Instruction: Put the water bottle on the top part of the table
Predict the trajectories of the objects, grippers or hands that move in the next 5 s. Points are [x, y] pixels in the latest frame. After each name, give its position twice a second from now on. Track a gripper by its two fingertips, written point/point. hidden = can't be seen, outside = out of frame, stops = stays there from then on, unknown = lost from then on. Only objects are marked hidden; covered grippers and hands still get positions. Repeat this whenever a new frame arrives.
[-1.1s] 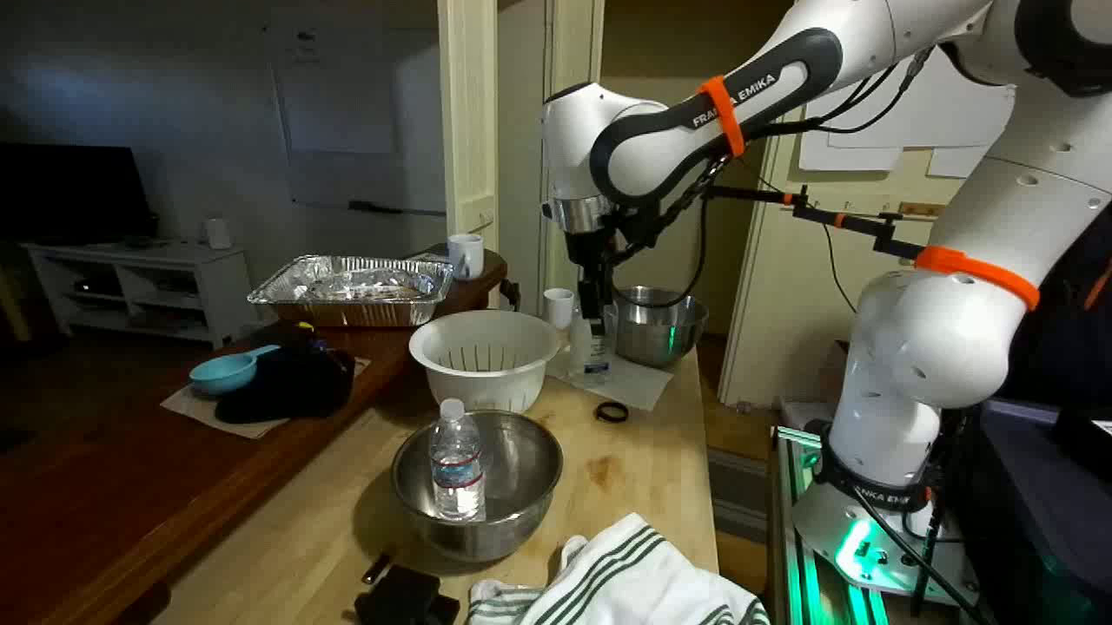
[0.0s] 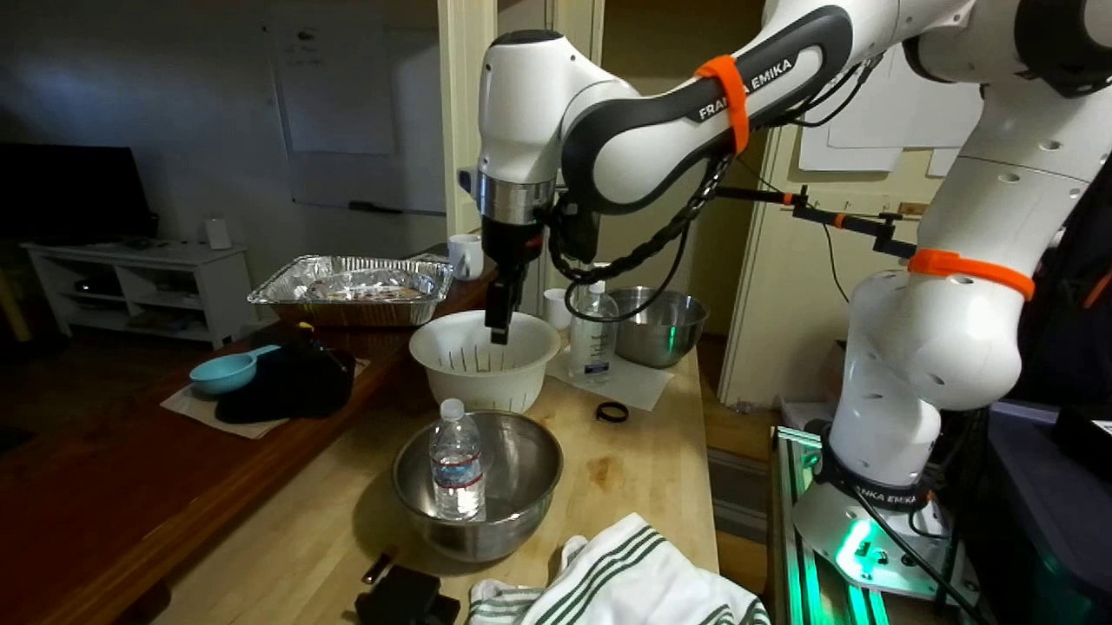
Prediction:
clear plastic water bottle: [457, 470] [457, 470] [457, 470] [457, 470] [457, 470] [457, 470] [455, 467] [453, 436] [452, 388] [436, 379] [335, 326]
gripper: [513, 302]/[501, 340] [456, 354]/[448, 398] [452, 385]/[456, 430] [457, 391]/[461, 428] [460, 397]/[463, 425] [458, 404]/[460, 419] [457, 403]/[459, 418] [456, 360]/[460, 372] [453, 313]/[461, 322] [441, 301]/[448, 311] [347, 242]/[351, 252]

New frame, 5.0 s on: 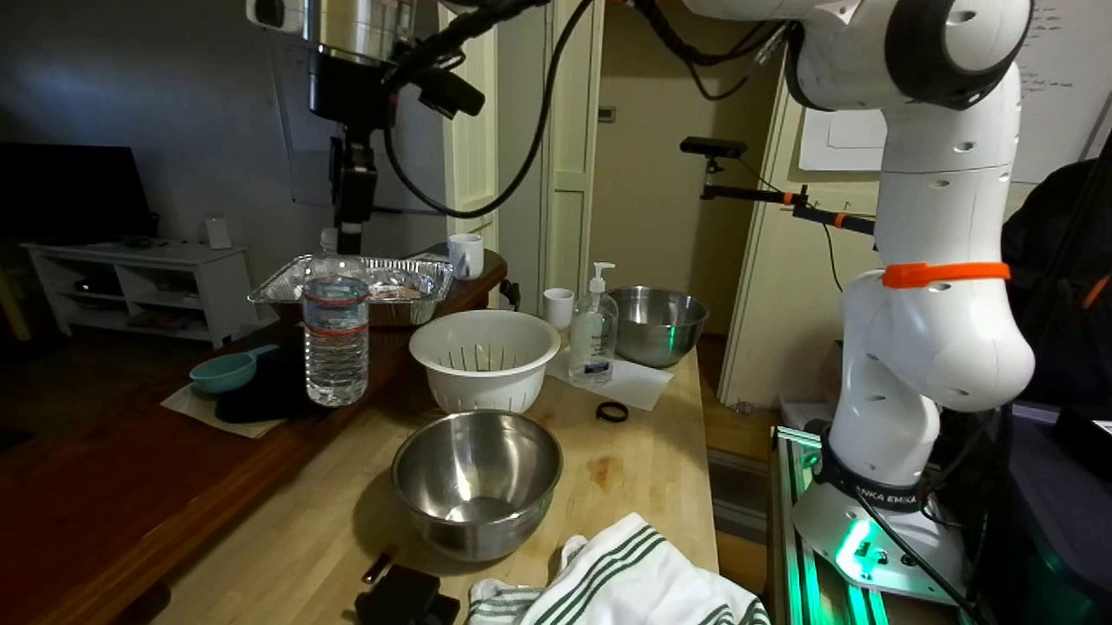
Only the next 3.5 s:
clear plastic water bottle: [335, 326] [280, 338] [256, 345] [214, 360] [184, 372] [190, 376] [187, 383] [186, 385]
gripper: [347, 242]/[351, 252] [287, 252]/[287, 262] [268, 261]/[267, 272] [199, 268]/[197, 282] [187, 281]/[183, 294] [195, 285]/[191, 297] [191, 290]/[186, 302] [189, 286]/[181, 304]

